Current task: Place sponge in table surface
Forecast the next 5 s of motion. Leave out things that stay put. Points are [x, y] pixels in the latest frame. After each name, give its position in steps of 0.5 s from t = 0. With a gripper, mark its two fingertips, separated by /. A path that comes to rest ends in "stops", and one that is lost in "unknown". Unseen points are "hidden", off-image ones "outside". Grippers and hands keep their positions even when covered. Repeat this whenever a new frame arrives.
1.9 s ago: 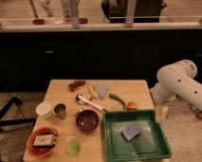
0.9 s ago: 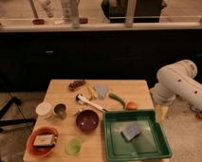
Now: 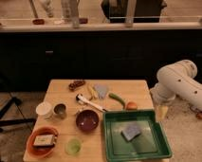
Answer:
robot's right gripper: [157, 120]/[149, 93] [156, 121]/[149, 93] [149, 125]/[139, 96] [136, 130]/[122, 104] [135, 132]/[119, 108] [133, 133]/[117, 110] [134, 138]/[116, 116] [136, 142]/[118, 121] [139, 144]/[121, 123] [140, 144]/[127, 127] [135, 139]/[130, 133]

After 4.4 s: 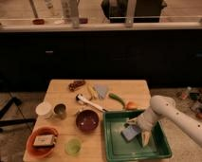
blue sponge: [131, 131] [132, 133] [132, 135] [135, 132] [140, 124] [144, 115] [147, 112] [147, 107] [144, 96] [140, 90] [136, 89]
robot's right gripper: [141, 144]/[125, 125] [136, 141]/[129, 132] [134, 136]/[133, 135] [137, 133]/[136, 132] [140, 125]/[139, 124] [148, 114]/[147, 112] [148, 112]/[148, 111] [148, 109]/[148, 108] [145, 96]/[144, 94] [140, 91]/[140, 89] [136, 89]/[136, 88]

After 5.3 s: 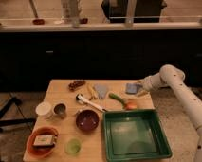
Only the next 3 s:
robot's right gripper: [134, 91]/[134, 90] [133, 92]/[133, 91] [134, 91]/[134, 90] [132, 89]/[132, 88] [131, 91]/[132, 90] [131, 94]/[132, 86] [131, 97]/[132, 84]

